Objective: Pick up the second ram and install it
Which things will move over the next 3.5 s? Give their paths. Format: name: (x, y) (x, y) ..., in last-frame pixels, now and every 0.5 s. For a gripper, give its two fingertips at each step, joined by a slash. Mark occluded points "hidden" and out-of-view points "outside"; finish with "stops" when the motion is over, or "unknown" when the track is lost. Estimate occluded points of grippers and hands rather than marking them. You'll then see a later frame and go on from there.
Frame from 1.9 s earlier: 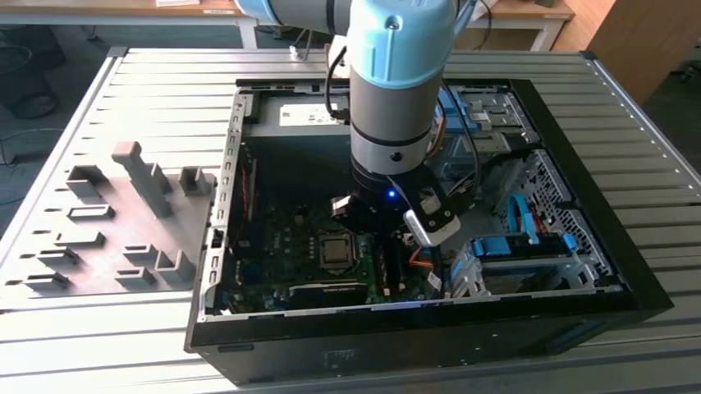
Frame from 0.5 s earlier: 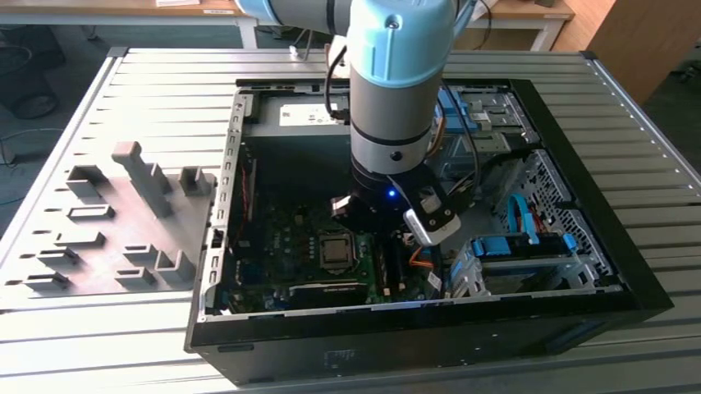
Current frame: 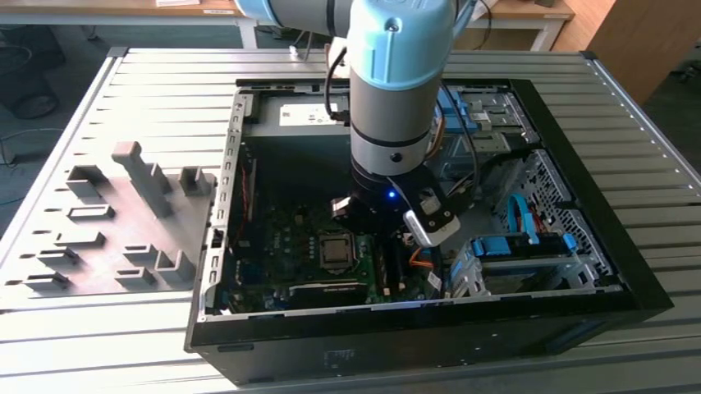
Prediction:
gripper: (393, 236)/(390, 236) (392, 236)/(390, 237) (392, 236)/(390, 236) (395, 235)/(388, 236) (397, 227)/(389, 228) (394, 219)/(394, 219) stops

